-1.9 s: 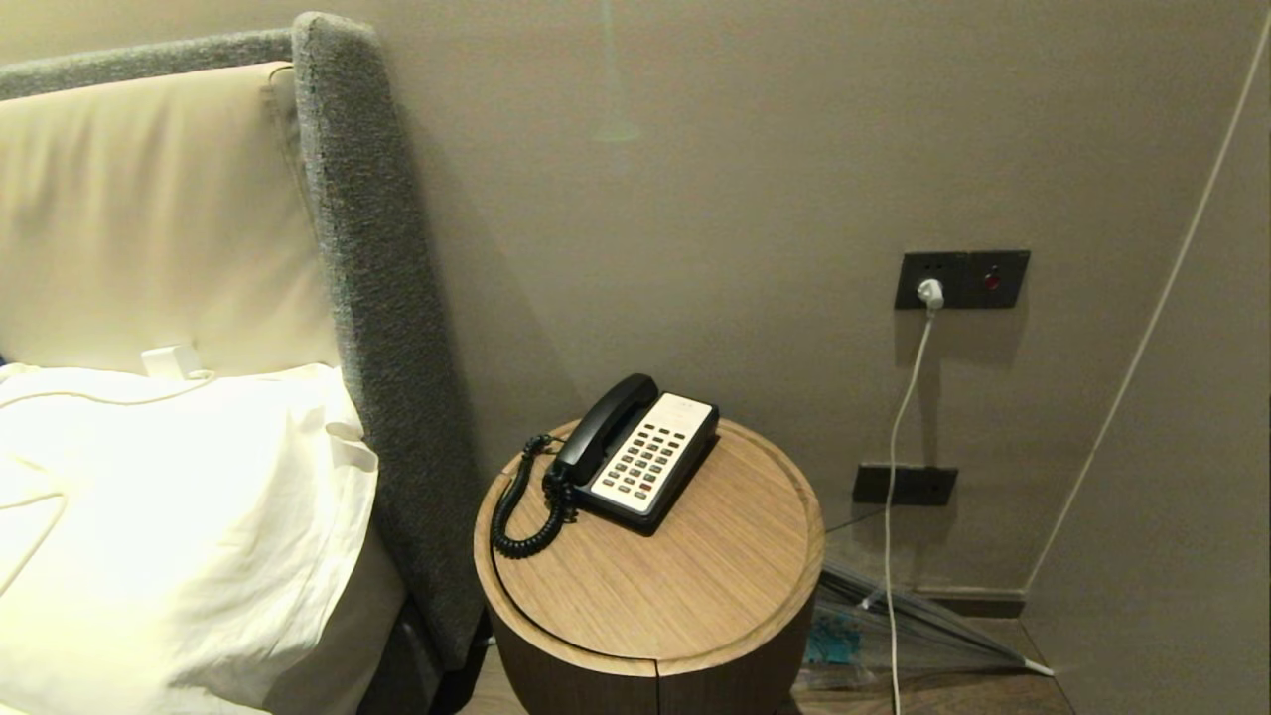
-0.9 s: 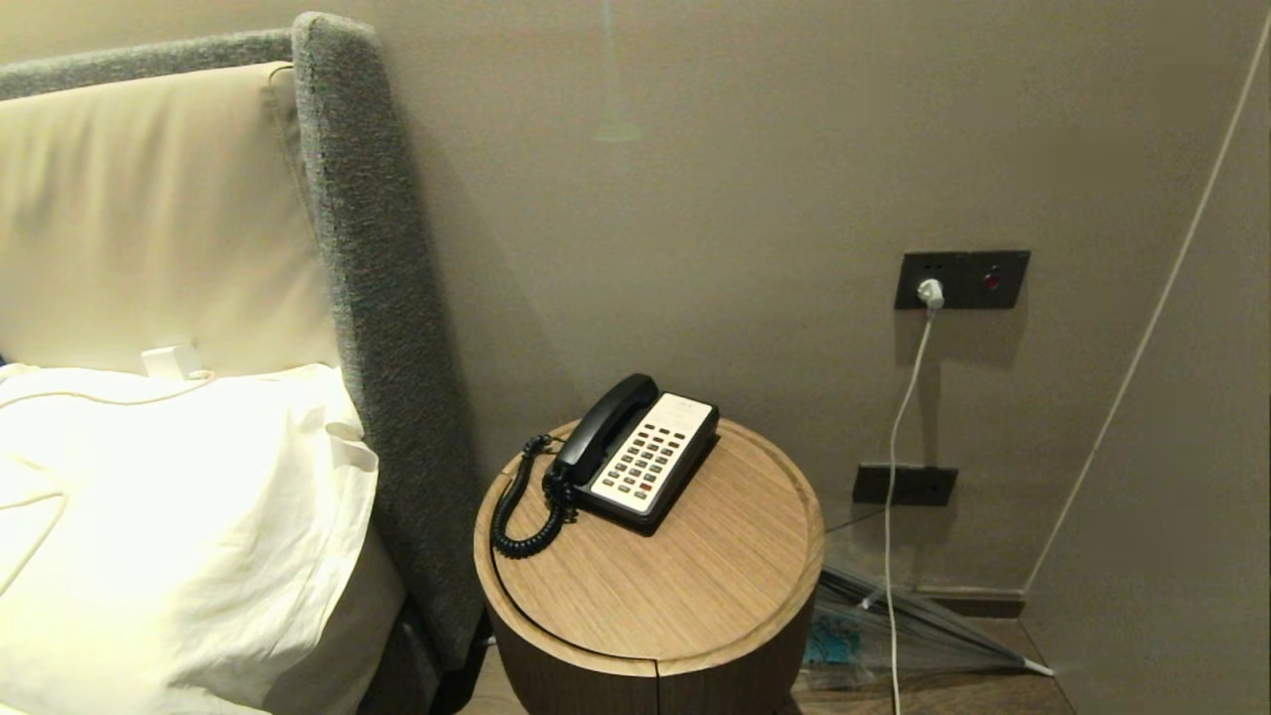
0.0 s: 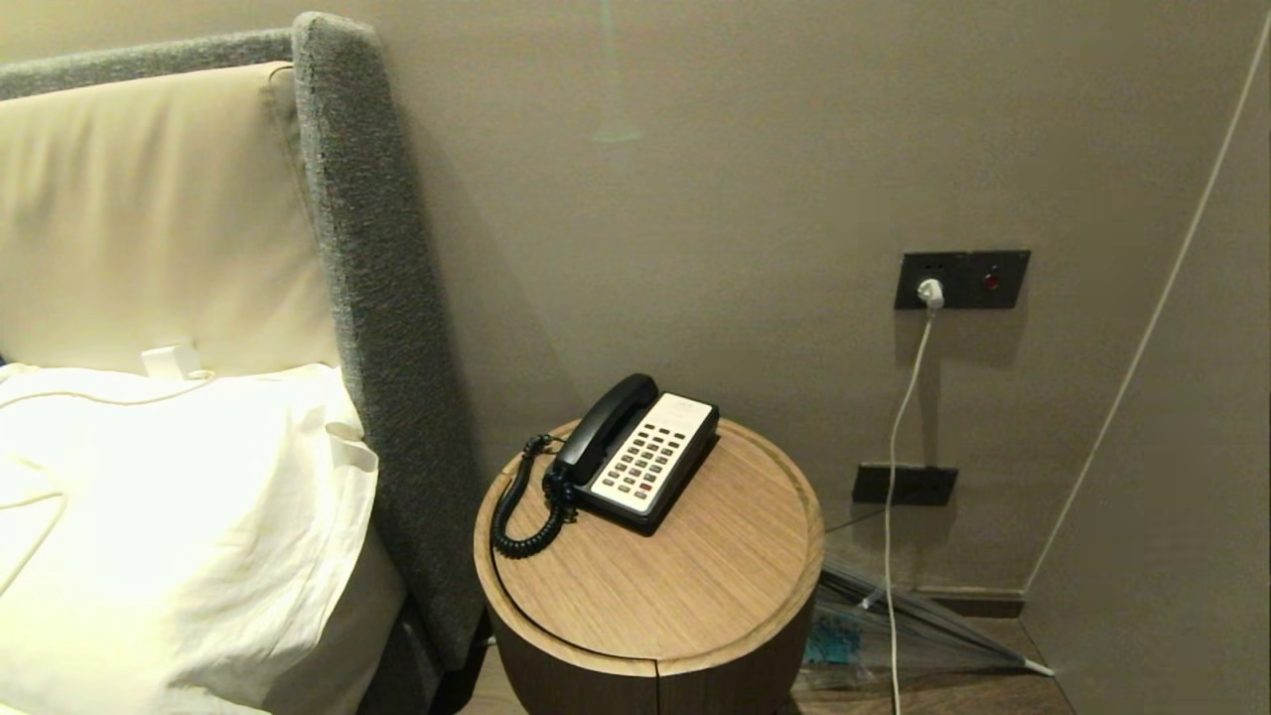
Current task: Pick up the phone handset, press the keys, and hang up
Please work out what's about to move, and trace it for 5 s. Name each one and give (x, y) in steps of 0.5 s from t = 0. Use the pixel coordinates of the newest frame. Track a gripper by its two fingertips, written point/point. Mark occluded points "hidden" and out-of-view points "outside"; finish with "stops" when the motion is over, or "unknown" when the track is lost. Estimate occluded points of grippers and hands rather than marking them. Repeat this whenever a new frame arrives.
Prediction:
black phone handset: (604, 427) (604, 427) (601, 413) (596, 393) (591, 374) (586, 356) (580, 342) stops
robot's left gripper: outside outside outside outside outside outside outside outside outside outside (326, 258)/(330, 259)

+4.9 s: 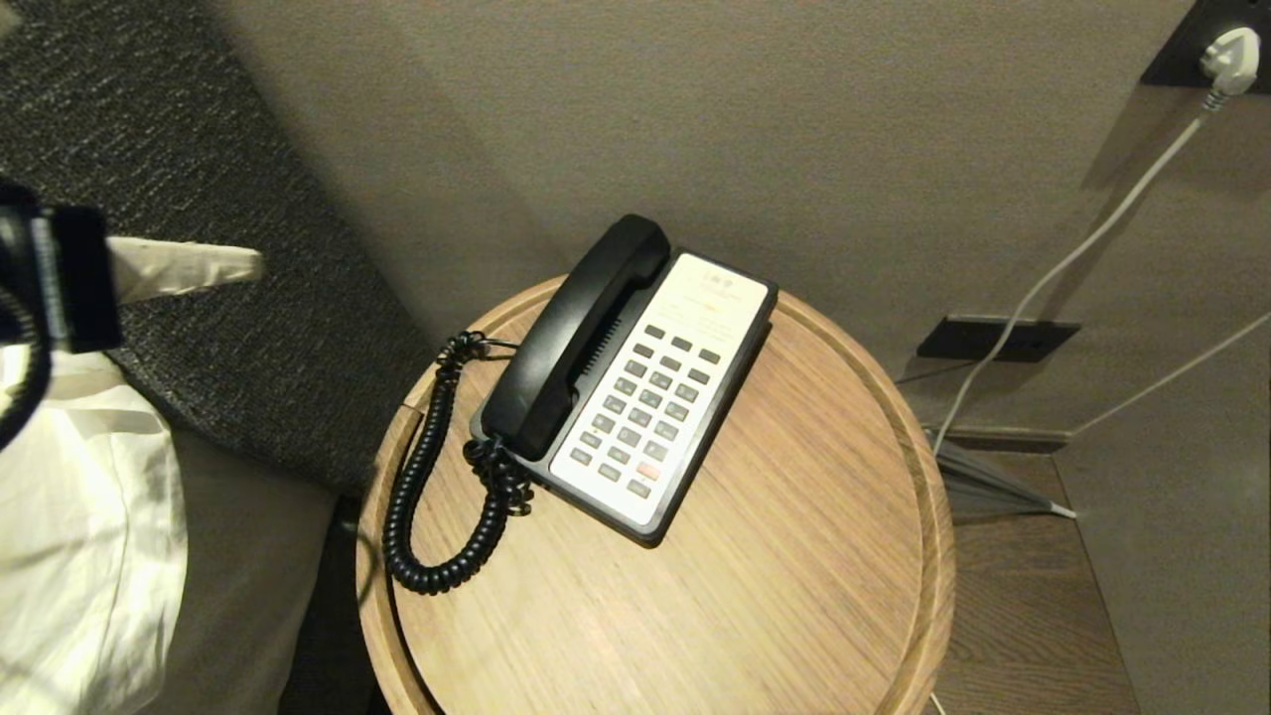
black phone handset: (574, 336) (574, 336) (574, 336) (574, 336) (574, 336) (574, 336) (571, 333) (566, 330) (562, 322) (534, 273) (385, 253)
robot's left gripper: (240, 250)/(244, 250) (401, 300)/(447, 314) (454, 271)/(535, 320) (484, 290)/(579, 353) (486, 299)/(593, 365) (492, 307)/(606, 363) (510, 318)/(591, 357) (529, 326)/(571, 347) (528, 311)/(571, 331) (510, 252)/(558, 267) (437, 231)/(490, 234)

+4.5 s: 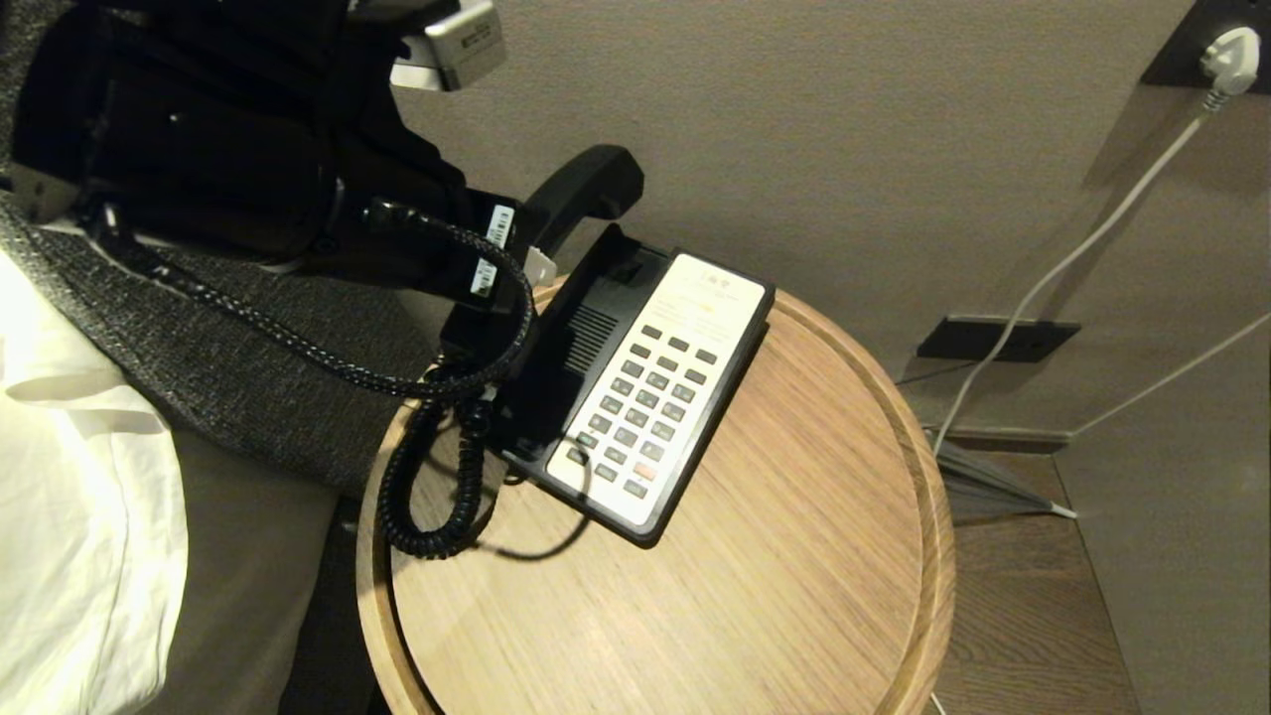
black phone handset: (532, 270) (374, 252) (216, 233) (83, 217) (52, 207) (32, 207) (51, 251) (66, 292) (25, 290) (20, 305) (18, 317)
robot's left gripper: (507, 250)/(556, 264) (428, 232)/(481, 234) (197, 268)/(226, 228) outside outside outside outside (9, 325)/outside outside outside outside
robot's right gripper: outside outside outside outside outside outside (1123, 276)/(1124, 276) (865, 258)/(868, 258) (785, 336)/(787, 336) (738, 359)/(741, 359) (702, 397)/(705, 397)

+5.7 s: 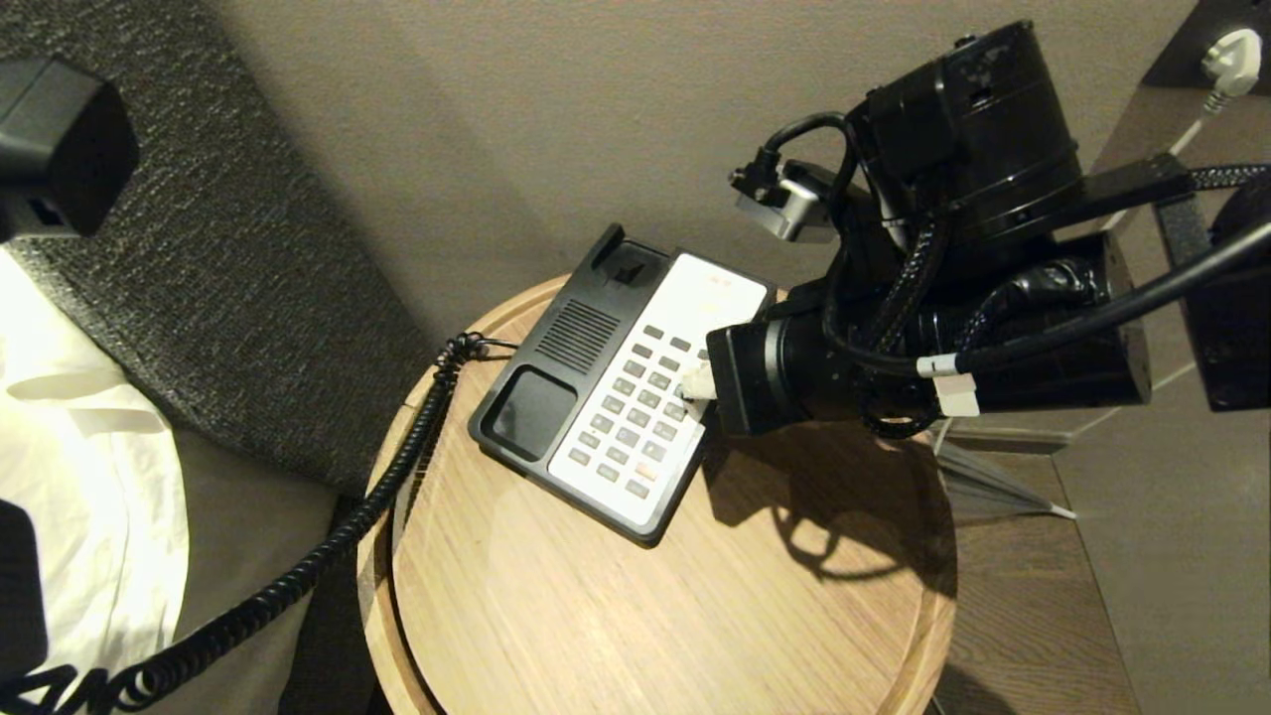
black phone handset: (16, 330) (16, 334) (12, 336) (14, 348) (20, 360) (20, 364) (22, 372) (25, 381) stops
robot's right gripper: (686, 389)/(688, 388) (681, 395)/(683, 394) (675, 402)/(677, 402) (676, 397)/(679, 396) (677, 396)/(679, 395) (669, 406)/(672, 405) (673, 413)/(675, 412) (670, 401)/(673, 401) (658, 433)/(661, 432) (653, 464)/(656, 463) (650, 469)/(653, 468)

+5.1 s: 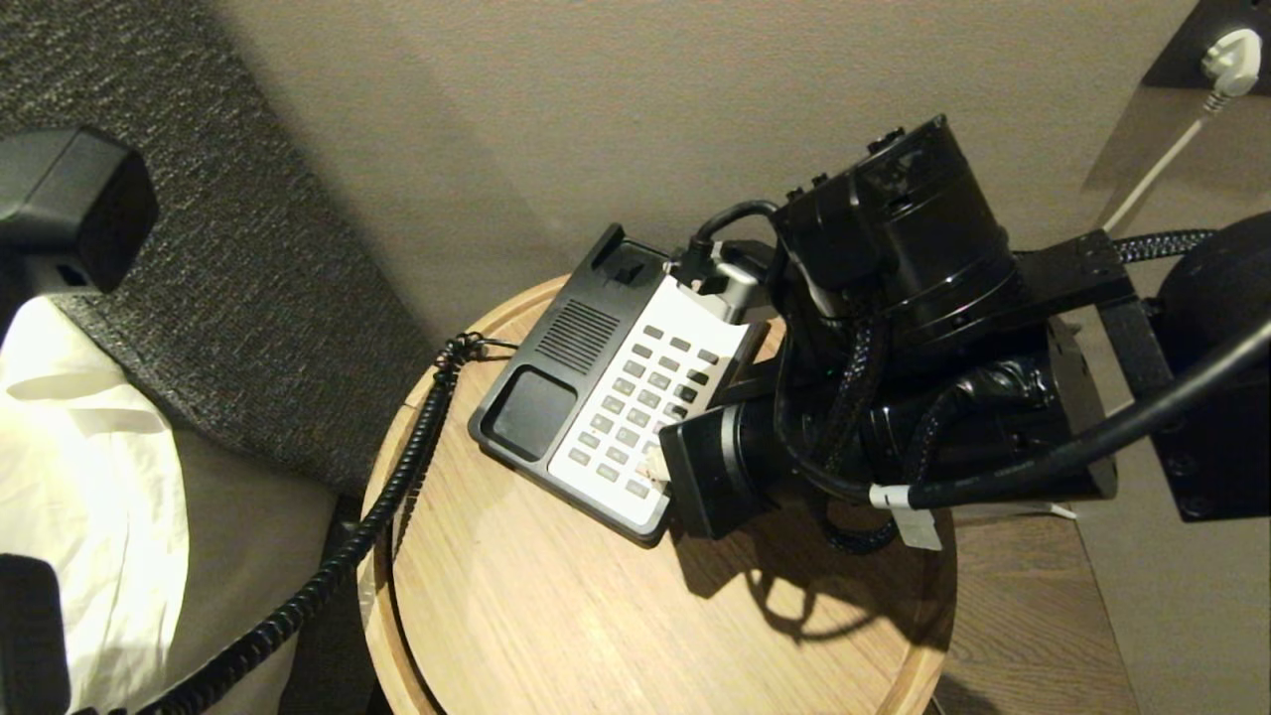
black phone handset: (26, 387) (27, 392) (25, 393) (24, 393) (24, 394) (24, 395) (27, 395) (77, 428) (246, 365) (416, 296) (506, 299)
robot's left gripper: outside outside outside outside outside outside outside (10, 505)/outside (183, 377)/(207, 390) (399, 292)/(442, 318) (487, 290)/(532, 314)
robot's right gripper: (649, 470)/(652, 468) (636, 485)/(639, 483) (634, 487)/(637, 485) (633, 489)/(636, 488) (641, 499)/(644, 498) (640, 477)/(642, 476) (638, 434)/(641, 433) (693, 377)/(696, 377) (831, 321)/(834, 322) (961, 359)/(963, 360) (1023, 364)/(1026, 365)

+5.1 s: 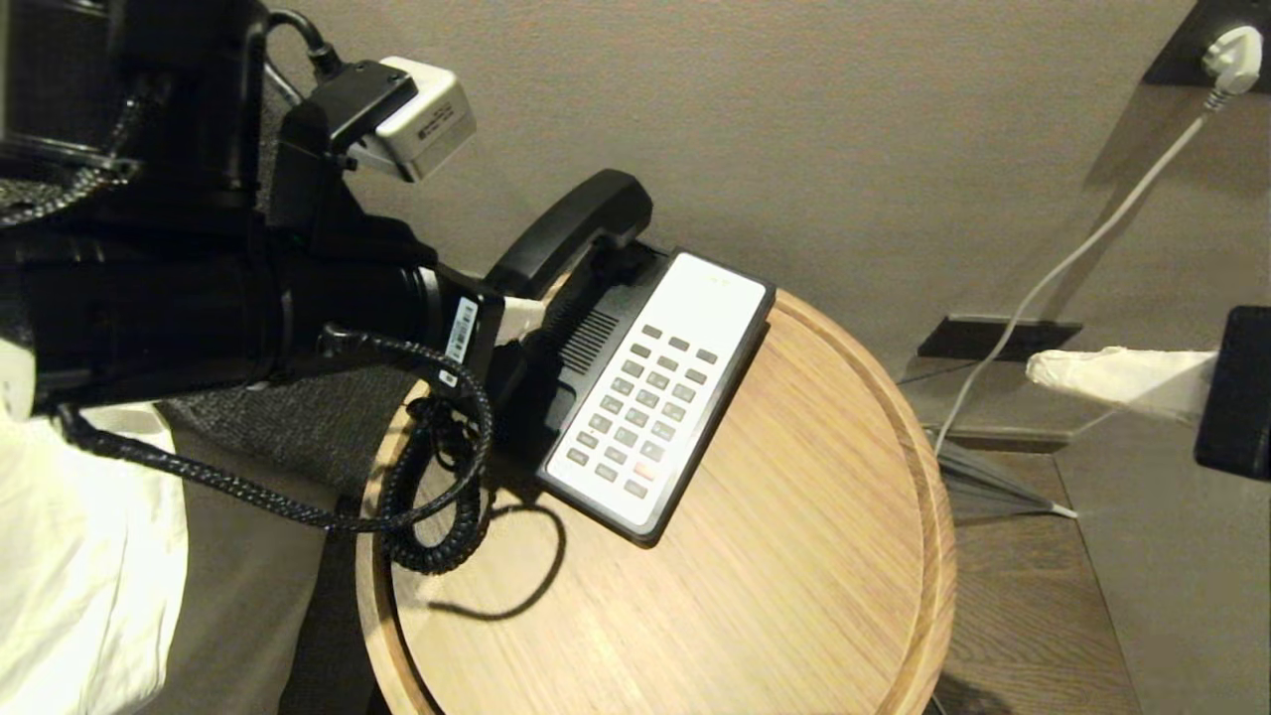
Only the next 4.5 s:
black phone handset: (530, 300) (574, 343) stops
robot's left gripper: (498, 282)/(542, 305) (532, 326)/(575, 353) (534, 319)/(578, 344) (533, 328)/(577, 351) (533, 344)/(576, 368) (518, 330)/(599, 374) (493, 280)/(606, 330) (458, 293)/(574, 334) (436, 315)/(442, 315) (238, 357)/(240, 355)
robot's right gripper: (1032, 370)/(1034, 371) (1045, 372)/(1047, 373) (1047, 370)/(1050, 370) (1045, 371)/(1048, 372) (1043, 374)/(1046, 375) (1042, 376)/(1045, 376) (1037, 399)/(1040, 400) (1028, 416)/(1030, 416) (927, 400)/(929, 400) (738, 453)/(741, 453)

